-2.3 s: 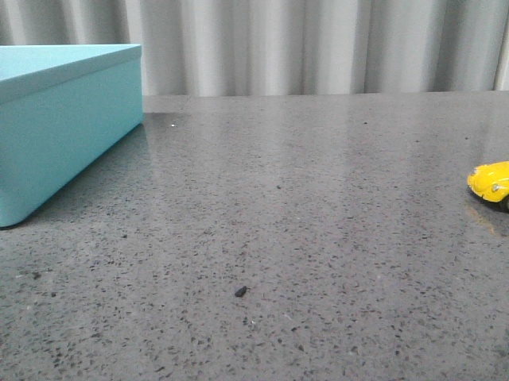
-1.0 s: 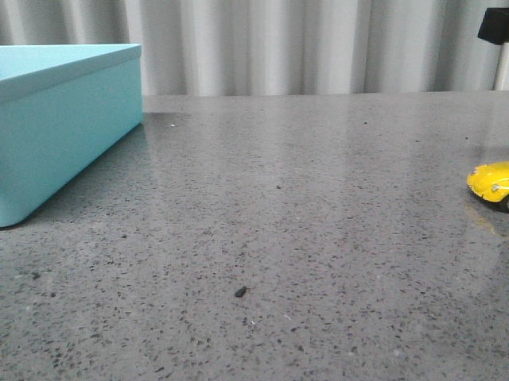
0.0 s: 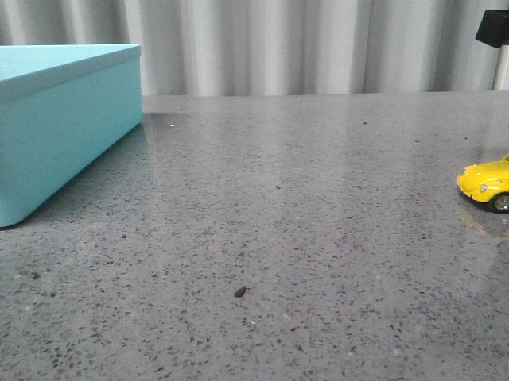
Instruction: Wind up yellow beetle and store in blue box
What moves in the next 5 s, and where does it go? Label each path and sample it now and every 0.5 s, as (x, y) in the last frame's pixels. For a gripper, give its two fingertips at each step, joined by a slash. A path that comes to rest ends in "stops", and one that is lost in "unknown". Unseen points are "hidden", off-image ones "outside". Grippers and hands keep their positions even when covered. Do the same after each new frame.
yellow toy beetle car: (486, 184) (494, 183) (503, 182) hidden (465, 184) (346, 181) (224, 183) (222, 183) (219, 183) stops

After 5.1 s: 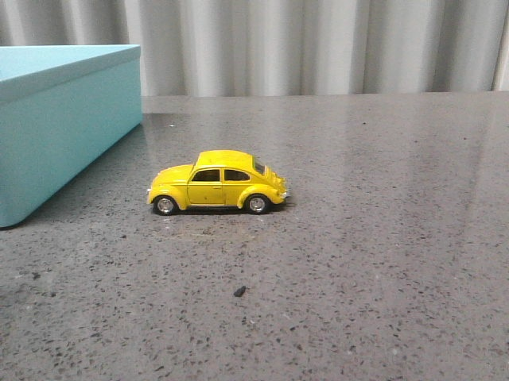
yellow toy beetle car: (217, 183) (217, 183) (217, 183) (217, 183) (217, 183) (217, 183) (217, 183) (223, 182) (230, 139) (237, 87) (241, 55)
robot's left gripper: outside outside outside outside outside (156, 93)/(175, 113) (220, 119)/(220, 155) (241, 184)/(242, 222) (248, 206)/(251, 243) (251, 210)/(253, 234) outside/(201, 5)

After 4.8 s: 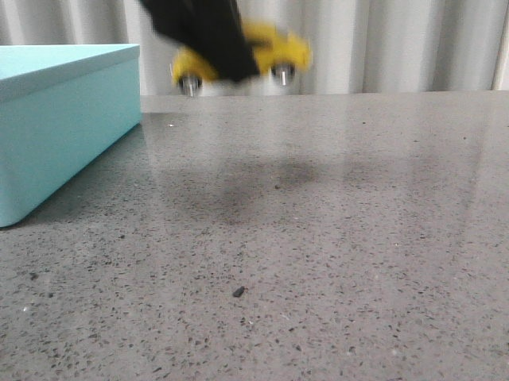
robot's left gripper: (260, 82)/(266, 101) outside (37, 115)/(54, 121) (23, 151)/(53, 164) (23, 51)/(45, 52) outside outside outside outside outside outside

